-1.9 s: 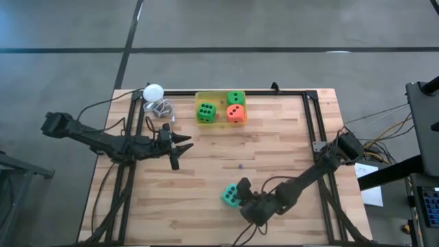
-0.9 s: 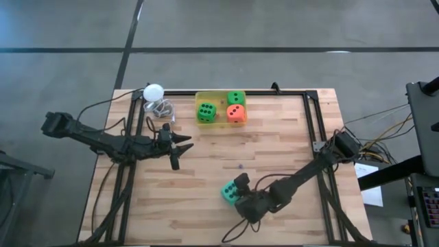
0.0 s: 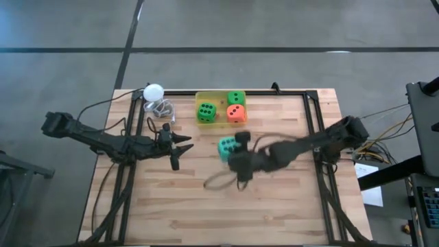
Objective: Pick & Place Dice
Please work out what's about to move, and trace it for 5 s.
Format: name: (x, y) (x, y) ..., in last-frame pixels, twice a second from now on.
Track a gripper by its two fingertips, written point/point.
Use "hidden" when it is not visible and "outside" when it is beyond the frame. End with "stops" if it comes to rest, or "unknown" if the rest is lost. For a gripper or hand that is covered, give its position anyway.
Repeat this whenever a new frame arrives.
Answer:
large turquoise die: (228, 149) (220, 111) (218, 96) (221, 95) (220, 96) (217, 98) (216, 100) stops
robot's right gripper: (230, 153)/(230, 151) (223, 112)/(223, 111) (219, 97)/(219, 96) (220, 96)/(220, 96) (220, 96)/(220, 96) (221, 100)/(221, 100) (223, 102)/(223, 102) (222, 104)/(222, 100) (218, 97)/(219, 93) (221, 107)/(221, 106) (230, 140)/(230, 135)

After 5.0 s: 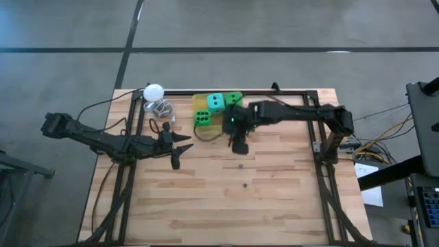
robot's left gripper: (191, 138)/(193, 144) (191, 139)/(193, 146) (191, 139)/(193, 146) (191, 140)/(193, 147) (192, 140)/(194, 147) (192, 140)/(194, 147) (192, 140)/(194, 147) (192, 141)/(194, 147) (194, 144)/(195, 151) stops
robot's right gripper: (230, 140)/(230, 135) (234, 175)/(233, 167) (237, 172)/(237, 164) (239, 170)/(240, 163) (240, 167)/(240, 160) (239, 168)/(240, 161) (239, 168)/(240, 162) (239, 169)/(240, 165) (239, 167)/(239, 165) (232, 147)/(232, 146) (220, 118)/(220, 116)

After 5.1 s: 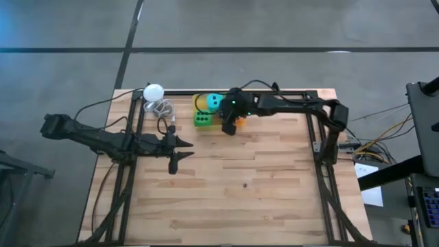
robot's right gripper: (219, 116)/(219, 115) (218, 118)/(218, 117) (219, 116)/(219, 115) (220, 115)/(222, 110) (220, 115)/(223, 108) (231, 136)/(232, 128) (243, 174)/(244, 167) (244, 188)/(245, 180) (242, 190)/(244, 183) (243, 189)/(245, 182) (244, 186)/(245, 184)

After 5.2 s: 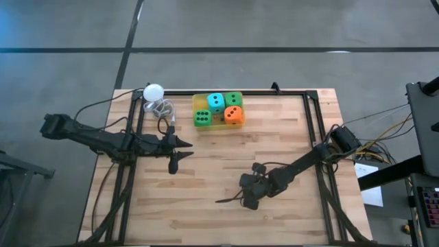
robot's right gripper: (244, 186)/(245, 184) (245, 185)/(245, 184) (243, 174)/(243, 173) (240, 154)/(241, 152) (235, 140)/(236, 138) (227, 114)/(227, 113) (217, 114)/(218, 112) (219, 114)/(220, 113) stops

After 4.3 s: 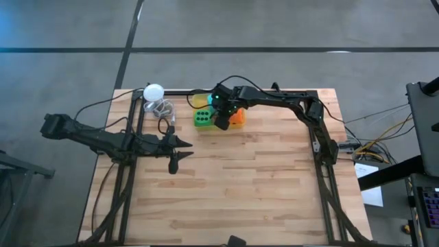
robot's right gripper: (221, 115)/(221, 114) (220, 116)/(222, 112) (220, 115)/(222, 110) (226, 113)/(228, 107) (251, 139)/(253, 132) (272, 179)/(272, 172) (269, 207)/(269, 200) (266, 224)/(265, 216) (268, 221)/(267, 214) stops

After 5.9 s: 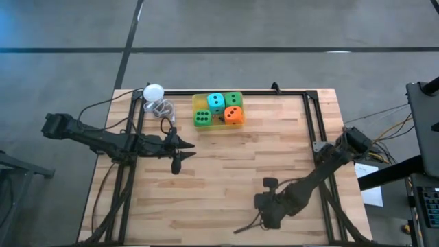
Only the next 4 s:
robot's right gripper: (260, 205)/(260, 203) (246, 163)/(246, 162) (232, 123)/(233, 121) (218, 115)/(219, 114) (219, 116)/(219, 115) (221, 116)/(222, 115) (220, 116)/(221, 114) (220, 117)/(223, 109) (220, 117)/(223, 109)

